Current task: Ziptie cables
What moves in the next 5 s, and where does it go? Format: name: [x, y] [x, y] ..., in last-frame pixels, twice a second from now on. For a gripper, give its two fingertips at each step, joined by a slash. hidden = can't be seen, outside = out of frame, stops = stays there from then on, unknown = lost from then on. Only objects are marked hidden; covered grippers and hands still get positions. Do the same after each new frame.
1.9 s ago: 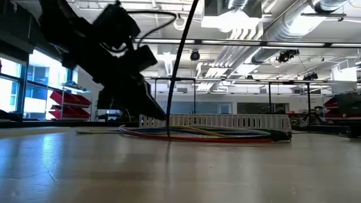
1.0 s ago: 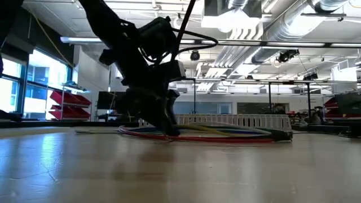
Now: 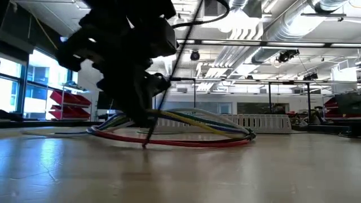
multicolored cable bundle: [166, 129] [160, 132] [160, 137] stops
black zip tie: [174, 73] [125, 109] [130, 126] [129, 121] [128, 119] [127, 118] [127, 120] [127, 122] [126, 124] stops
left gripper: [146, 127]/[152, 123] [126, 123]/[136, 121] [113, 112]/[129, 110] [93, 102]/[99, 96] [107, 120]/[117, 112] [130, 114]/[136, 108] [135, 117]/[139, 110] [136, 123]/[140, 116] [137, 129]/[141, 121] [137, 132]/[141, 124] [136, 134]/[141, 127]
right gripper: outside [114, 55]/[120, 55] [125, 111]/[132, 110] [125, 88]/[132, 87] [125, 84]/[132, 82] [123, 84]/[130, 82] [138, 96]/[144, 94] [157, 111]/[162, 110] [176, 126]/[180, 126] [167, 124]/[174, 127] [158, 122]/[168, 128]

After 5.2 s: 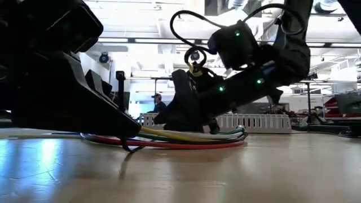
multicolored cable bundle: [160, 138] [160, 138] [160, 138] [159, 138] [159, 138] [159, 136] [160, 135] [160, 135] [160, 133] stops
black zip tie: [126, 125] [127, 127] [129, 127] [131, 119] [134, 112] [142, 101] [151, 97] [150, 96] [146, 92] stops
left gripper: [136, 135]/[140, 128] [138, 138]/[142, 130] [138, 136]/[142, 129] [133, 121]/[137, 113] [129, 106]/[133, 98] [137, 85]/[141, 77] [151, 74]/[154, 66] [150, 74]/[153, 67] [146, 74]/[149, 68] stops
right gripper: [154, 121]/[165, 128] [149, 123]/[161, 130] [145, 125]/[156, 131] [146, 124]/[155, 127] [147, 124]/[153, 123] [152, 117]/[153, 113] [154, 104]/[154, 98] [150, 97]/[150, 91] [145, 93]/[144, 87] [146, 92]/[145, 86] [144, 87]/[144, 81]

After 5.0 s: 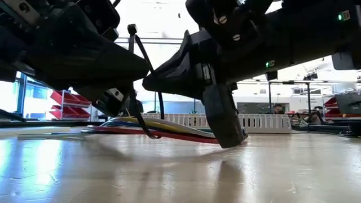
multicolored cable bundle: [160, 130] [161, 126] [161, 126] [162, 131] [164, 138] stops
black zip tie: [146, 89] [144, 82] [146, 81] [151, 88] [156, 98] [150, 99] [151, 100] [151, 96] [150, 97] [149, 99] [149, 101]
left gripper: [146, 74]/[149, 68] [147, 73]/[149, 67] [148, 75]/[151, 69] [156, 90]/[159, 83] [162, 96]/[162, 88] [145, 99]/[138, 86] [147, 100]/[145, 91] [151, 87]/[153, 80] [152, 87]/[153, 80] [148, 91]/[147, 83] [144, 94]/[141, 85]
right gripper: [144, 87]/[144, 81] [143, 76]/[143, 69] [143, 74]/[143, 68] [144, 73]/[144, 66] [143, 79]/[143, 73] [149, 83]/[148, 77] [147, 83]/[146, 77] [138, 77]/[137, 67] [142, 92]/[140, 70] [146, 91]/[145, 76] [150, 89]/[150, 82]

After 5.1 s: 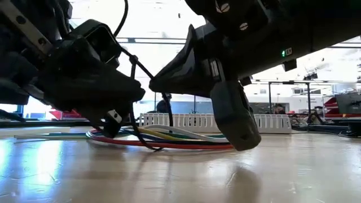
black zip tie: [148, 101] [151, 100] [151, 99] [151, 99] [156, 103] [157, 104] [157, 106] [158, 107] [171, 108] [183, 113] [182, 114]
left gripper: [143, 94]/[140, 85] [149, 93]/[143, 80] [148, 81]/[146, 72] [149, 76]/[150, 69] [153, 85]/[155, 77] [153, 88]/[155, 80] [150, 90]/[151, 83] [150, 94]/[151, 87] [174, 93]/[176, 86] [203, 104]/[206, 97] [211, 113]/[214, 106]
right gripper: [151, 89]/[151, 83] [151, 89]/[150, 82] [151, 87]/[150, 81] [149, 85]/[149, 78] [145, 77]/[143, 71] [148, 87]/[147, 79] [145, 89]/[143, 81] [141, 80]/[141, 70] [180, 83]/[178, 73] [218, 96]/[207, 88] [218, 102]/[206, 92]

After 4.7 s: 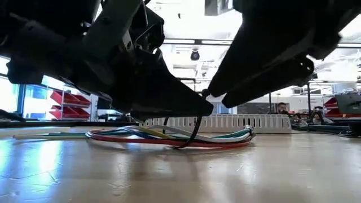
multicolored cable bundle: [165, 138] [165, 136] [165, 137] [164, 126] [165, 135] [165, 136] [165, 137] stops
black zip tie: [185, 116] [179, 113] [173, 112] [161, 96] [166, 103] [166, 105] [165, 107] [161, 107] [161, 107] [168, 105] [170, 104]
left gripper: [210, 113]/[213, 106] [211, 113]/[214, 105] [210, 114]/[215, 98] [184, 78]/[187, 55] [189, 112]/[186, 104] [180, 73]/[178, 64] [174, 49]/[173, 39] [181, 81]/[184, 73] [184, 82]/[187, 74] [187, 82]/[190, 75] [186, 86]/[190, 80]
right gripper: [226, 104]/[210, 93] [212, 100]/[203, 91] [199, 90]/[194, 83] [197, 86]/[191, 77] [188, 81]/[183, 73] [191, 86]/[185, 77] [192, 89]/[186, 80] [189, 86]/[184, 77] [200, 87]/[195, 79] [242, 81]/[237, 72] [249, 28]/[243, 15]

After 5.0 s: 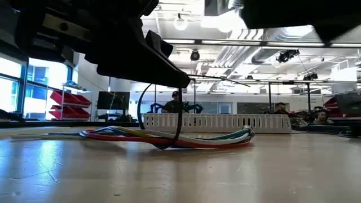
multicolored cable bundle: [162, 138] [162, 138] [162, 139] [162, 139] [162, 139] [162, 139] [162, 139] [162, 134] [162, 134] [162, 133] [162, 129]
black zip tie: [170, 104] [173, 104] [176, 104] [177, 104] [173, 107] [168, 109] [172, 106] [186, 99] [189, 99] [191, 99] [195, 100]
left gripper: [186, 86]/[190, 80] [188, 85]/[191, 78] [190, 84]/[193, 77] [190, 84]/[193, 77] [184, 90]/[188, 83] [179, 95]/[183, 88] [180, 90]/[184, 83] [182, 94]/[186, 86] stops
right gripper: [249, 28]/[243, 15] [265, 24]/[258, 12] [281, 20]/[273, 10] [284, 23]/[276, 14] [237, 53]/[231, 45] [189, 83]/[186, 77] [195, 83]/[190, 74] [357, 89]/[354, 82] [209, 15]/[205, 7] [184, 88]/[182, 81] [287, 125]/[282, 115]

